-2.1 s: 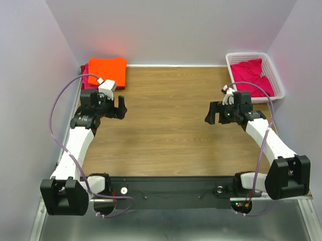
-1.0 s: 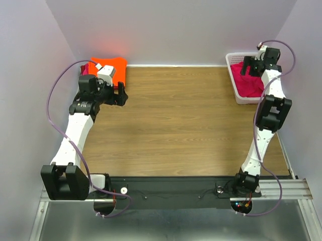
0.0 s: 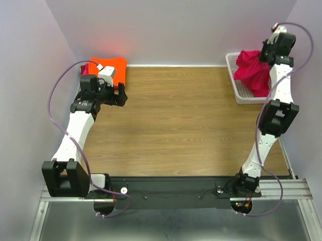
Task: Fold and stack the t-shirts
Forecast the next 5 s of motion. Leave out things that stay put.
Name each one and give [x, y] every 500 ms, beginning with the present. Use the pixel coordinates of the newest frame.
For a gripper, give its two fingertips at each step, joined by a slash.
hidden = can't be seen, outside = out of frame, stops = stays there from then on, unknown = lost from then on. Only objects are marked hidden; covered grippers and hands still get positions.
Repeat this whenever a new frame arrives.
crimson t-shirt: [255, 72] [258, 49] [243, 54] [191, 124] [189, 125] [185, 124] [179, 124] stops
robot's left gripper: [112, 94]/[127, 97] [112, 93]/[127, 97] [105, 91]/[119, 93] [110, 89]/[123, 96] [152, 121]/[158, 133] [156, 134]/[157, 137] [139, 120]/[142, 126] [195, 120]/[200, 134] [204, 132]/[208, 143] [195, 127]/[195, 127] [165, 114]/[165, 114]
robot's right gripper: [260, 55]/[260, 55] [274, 25]/[274, 25] [265, 14]/[265, 14] [195, 90]/[203, 83] [209, 124]/[218, 120] [217, 131]/[225, 129] [218, 129]/[226, 127] [219, 124]/[226, 124] [219, 124]/[220, 124] stops

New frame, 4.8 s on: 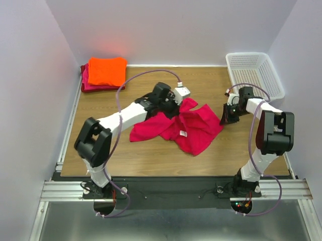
crimson t-shirt: [178, 124] [178, 123] [168, 125] [164, 130] [164, 131] [164, 131] [170, 134] [155, 134] stops
robot's left gripper: [180, 114]/[180, 114] [152, 124]/[152, 124] [128, 131]/[128, 131] [111, 119]/[117, 125] [140, 125]/[144, 135] [154, 142]/[155, 145] [135, 148]/[135, 148] [110, 142]/[110, 142] [127, 122]/[128, 131] [152, 131]/[147, 138] [153, 136]/[148, 141]
robot's right gripper: [220, 124]/[220, 124] [220, 122]/[220, 122] [218, 136]/[218, 136] [202, 128]/[206, 123] [186, 117]/[192, 116] [187, 118]/[187, 118] [214, 113]/[214, 113] [221, 123]/[221, 123] [218, 117]/[223, 115] [216, 123]/[220, 121] [217, 125]/[221, 123]

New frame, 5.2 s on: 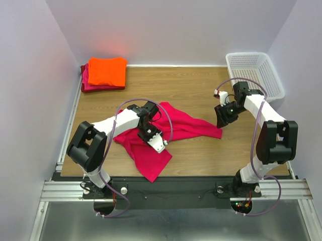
crimson t-shirt: [155, 134] [155, 134] [156, 134] [159, 135] [166, 138] [166, 138] [166, 138] [166, 138] [165, 131] [165, 120] [166, 104]
robot's left gripper: [154, 136]/[149, 140] [155, 136]/[149, 141] [150, 134]/[150, 134] [127, 115]/[127, 115] [118, 127]/[118, 127] [120, 129]/[120, 129] [120, 129]/[120, 129] [120, 128]/[120, 128] [117, 111]/[117, 111] [97, 83]/[97, 83] [87, 61]/[87, 61]
robot's right gripper: [217, 128]/[222, 125] [216, 128]/[221, 125] [204, 128]/[209, 125] [215, 138]/[215, 138] [205, 112]/[209, 109] [156, 113]/[158, 110] [155, 114]/[158, 112] [157, 114]/[159, 112] [167, 110]/[167, 110] [226, 65]/[226, 65] [238, 59]/[238, 59]

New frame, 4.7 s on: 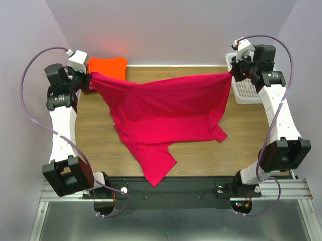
crimson t-shirt: [164, 117] [167, 97] [173, 97] [179, 135] [174, 152] [172, 152] [167, 132] [169, 135] [171, 138] [172, 142] [172, 142]
robot's left gripper: [91, 75]/[91, 75] [79, 51]/[79, 51] [39, 74]/[39, 74] [34, 91]/[34, 91] [92, 96]/[92, 96] [112, 103]/[112, 103] [109, 79]/[109, 79] [112, 88]/[112, 88] [121, 114]/[121, 114] [123, 136]/[123, 136] [121, 133]/[125, 141]
robot's right gripper: [233, 71]/[233, 71] [252, 42]/[252, 42] [320, 40]/[320, 40] outside [241, 74]/[241, 74] [218, 88]/[218, 88] [216, 77]/[216, 77] [215, 79]/[215, 79] [223, 85]/[223, 85] [224, 98]/[226, 96] [226, 102]/[233, 92]

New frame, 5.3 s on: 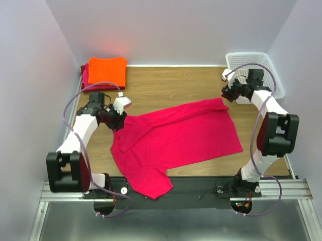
crimson t-shirt: [172, 142] [170, 141] [166, 138] [165, 135] stops
robot's left gripper: [120, 122]/[124, 127] [125, 121]/[129, 124] [124, 110]/[126, 111] [126, 99]/[130, 103] [135, 107]/[139, 112] [135, 110]/[138, 113] [130, 110]/[134, 113] [115, 125]/[118, 128] [116, 127]/[119, 129] stops
robot's right gripper: [221, 95]/[225, 88] [215, 105]/[219, 100] [218, 109]/[222, 104] [218, 107]/[223, 102] [218, 115]/[223, 108] [220, 118]/[224, 112] [211, 109]/[215, 103] [157, 104]/[160, 100] [141, 107]/[144, 103] [137, 109]/[140, 106] [134, 111]/[136, 108]

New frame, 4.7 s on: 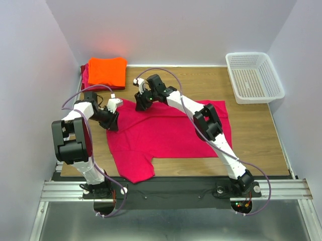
robot's left gripper: [115, 128]/[118, 130] [114, 127]/[117, 130] [114, 127]/[117, 130] [114, 128]/[117, 130] [114, 128]/[117, 131] [114, 129]/[117, 131] [114, 129]/[117, 131] [114, 129]/[117, 131] [114, 130]/[117, 132] [117, 132]/[117, 132] [112, 121]/[112, 121]
robot's right gripper: [135, 110]/[138, 107] [134, 111]/[137, 107] [134, 105]/[139, 99] [133, 107]/[136, 104] [135, 113]/[138, 109] [135, 114]/[137, 112] [133, 115]/[135, 113] [130, 115]/[133, 112] [133, 114]/[135, 111] [133, 113]/[133, 113] [130, 102]/[130, 102]

